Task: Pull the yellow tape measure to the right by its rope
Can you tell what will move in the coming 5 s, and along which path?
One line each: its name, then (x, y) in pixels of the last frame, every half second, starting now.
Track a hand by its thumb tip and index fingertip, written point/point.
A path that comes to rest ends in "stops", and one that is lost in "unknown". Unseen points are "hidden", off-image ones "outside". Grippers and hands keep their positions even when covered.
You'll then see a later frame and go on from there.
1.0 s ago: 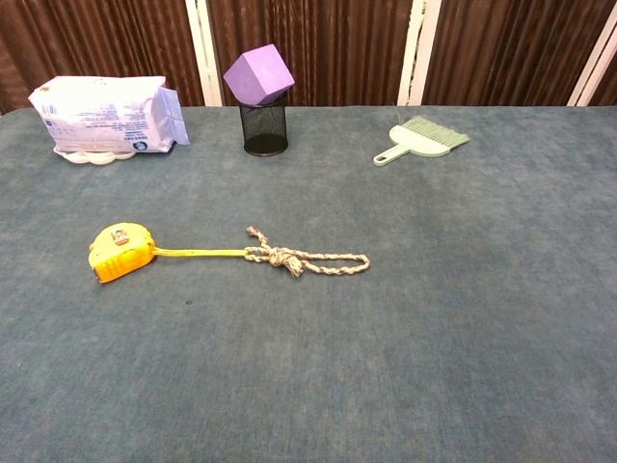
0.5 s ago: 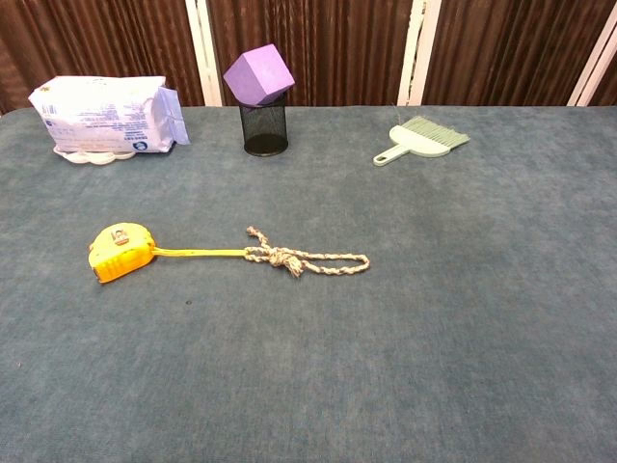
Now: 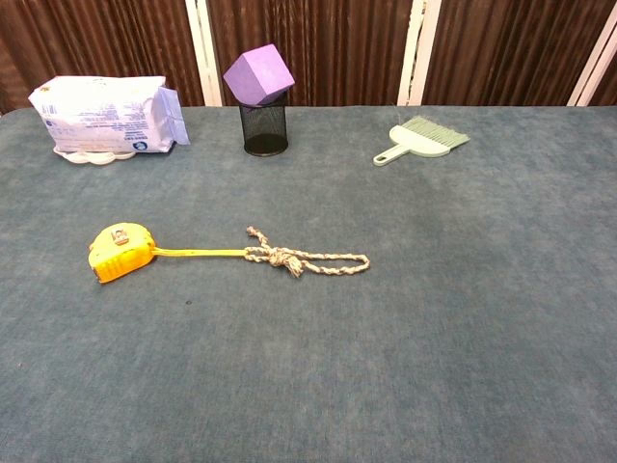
yellow tape measure: (122, 252) (122, 252) (122, 252) (122, 252) (122, 252) (122, 252) (122, 252) (122, 252) (122, 252) (122, 252) (144, 253)
knotted beige rope: (303, 258) (303, 258) (303, 258) (303, 258) (303, 258) (303, 258) (303, 258) (303, 258) (303, 259) (304, 259) (325, 251)
five-fingered robot hand: outside (541, 251)/(480, 149) (413, 258)/(374, 199) (376, 283)/(349, 248) (374, 276)/(356, 256) (365, 274)/(351, 261) (362, 274)/(353, 264) (362, 276)/(358, 268) (362, 276)/(361, 269) (366, 267)/(365, 262) (394, 250)/(392, 246)

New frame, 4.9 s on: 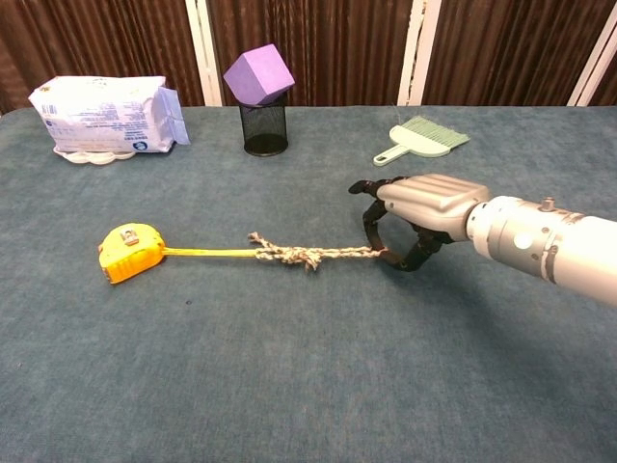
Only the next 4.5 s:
yellow tape measure: (132, 253) (191, 255) (283, 253) (382, 250) (462, 251) (508, 252) (517, 252) stops
knotted beige rope: (314, 254) (369, 242) (465, 223) (565, 218) (603, 228) hidden (615, 235) stops
five-fingered robot hand: (382, 254)/(380, 250) (442, 235)/(439, 231) (539, 212)/(535, 207) outside outside outside outside (573, 170)/(544, 49) outside outside

